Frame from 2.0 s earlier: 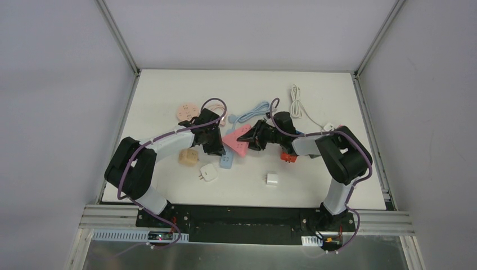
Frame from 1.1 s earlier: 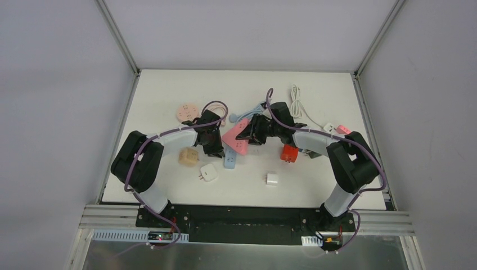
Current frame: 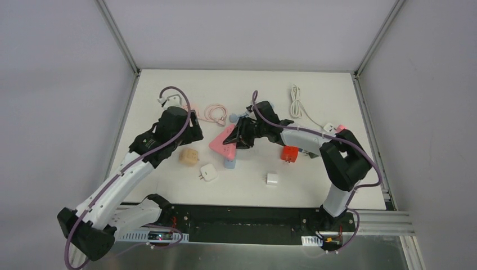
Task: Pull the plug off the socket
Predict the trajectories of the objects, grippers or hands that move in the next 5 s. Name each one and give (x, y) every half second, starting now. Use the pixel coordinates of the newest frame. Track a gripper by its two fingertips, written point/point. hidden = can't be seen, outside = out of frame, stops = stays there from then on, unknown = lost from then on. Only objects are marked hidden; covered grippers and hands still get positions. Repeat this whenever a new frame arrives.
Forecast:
pink triangular socket: (225, 142) (209, 144) (208, 142) stops
white power strip: (339, 138) (339, 138) (339, 138) (339, 138) (339, 138) (340, 138) (340, 137) (331, 133) (315, 125) (292, 120) (277, 117)
pink plug: (344, 131) (344, 131) (344, 131) (344, 131) (344, 131) (344, 132) (344, 132) (335, 128) (320, 119) hidden hidden
tan cube adapter: (189, 157) (182, 160) (178, 162) stops
robot's left gripper: (183, 133)/(200, 130) (159, 135)/(182, 128) (161, 136)/(185, 129) (165, 128)/(189, 123) (175, 125)/(198, 121) (179, 126)/(201, 123) (177, 125)/(200, 122) (177, 125)/(200, 122) (179, 126)/(202, 122) (181, 127)/(203, 124) (181, 129)/(204, 126)
robot's right gripper: (224, 143)/(228, 147) (206, 143)/(210, 146) (209, 134)/(226, 140) (240, 109)/(258, 115) (325, 112)/(343, 125) (338, 128)/(358, 137) (337, 138)/(357, 139) (340, 132)/(343, 132) (325, 126)/(328, 126) (297, 123)/(301, 123) (274, 124)/(286, 125)

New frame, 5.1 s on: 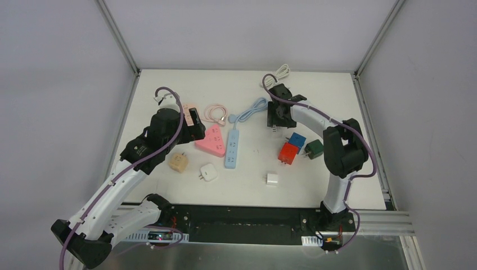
white power strip: (274, 116) (275, 120) (269, 126) (260, 141) (259, 144) stops
pink plug: hidden (279, 118) (274, 123) (266, 138) (265, 142) (265, 142) (264, 142) (268, 139) (280, 132) stops
robot's left gripper: (181, 129)/(204, 126) (183, 130)/(206, 127) (196, 137)/(217, 135) (225, 144)/(241, 141) (240, 144)/(253, 141) (249, 152)/(256, 151) (249, 154)/(253, 153) (249, 154)/(252, 153) (245, 148)/(258, 148) (222, 129)/(242, 133) (190, 121)/(212, 122)
robot's right gripper: (273, 126)/(288, 126) (274, 115)/(283, 115) (273, 122)/(276, 122) (263, 140)/(268, 142) (264, 140)/(266, 141) (262, 139)/(264, 140) (261, 140)/(264, 141) (264, 138)/(267, 138) (281, 129)/(283, 131) (284, 130)/(287, 132) (281, 127)/(289, 133)

